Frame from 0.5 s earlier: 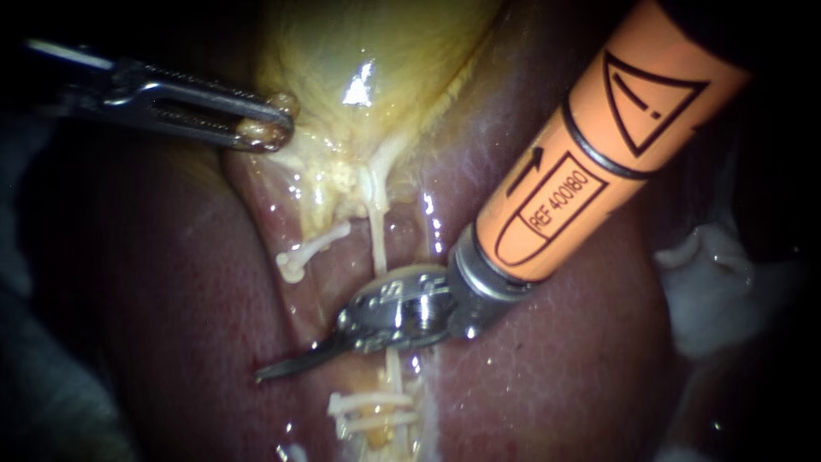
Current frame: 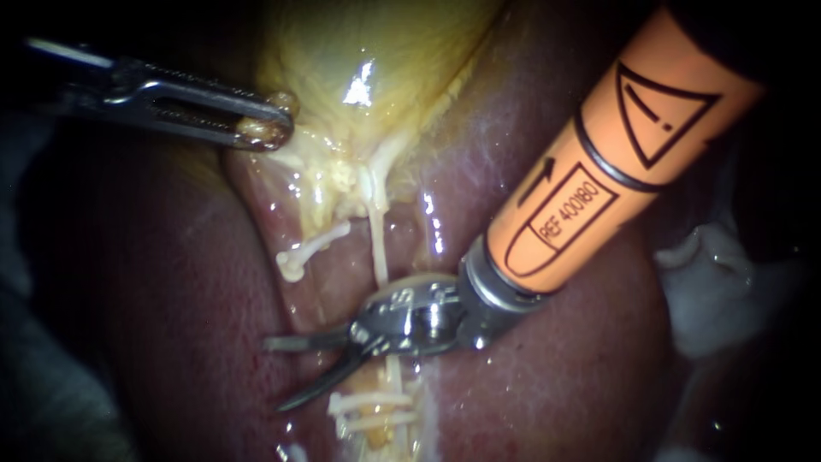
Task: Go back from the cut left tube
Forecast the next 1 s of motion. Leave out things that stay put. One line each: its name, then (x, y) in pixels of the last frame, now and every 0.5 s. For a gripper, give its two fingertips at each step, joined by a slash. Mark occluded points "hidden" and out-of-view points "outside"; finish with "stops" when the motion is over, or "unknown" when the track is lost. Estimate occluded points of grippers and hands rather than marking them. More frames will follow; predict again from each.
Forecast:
left gripper: (290, 136)/(293, 117) (290, 135)/(293, 116) (314, 154)/(318, 135)
right gripper: (264, 344)/(276, 411) (437, 274)/(448, 356) (510, 241)/(513, 326)

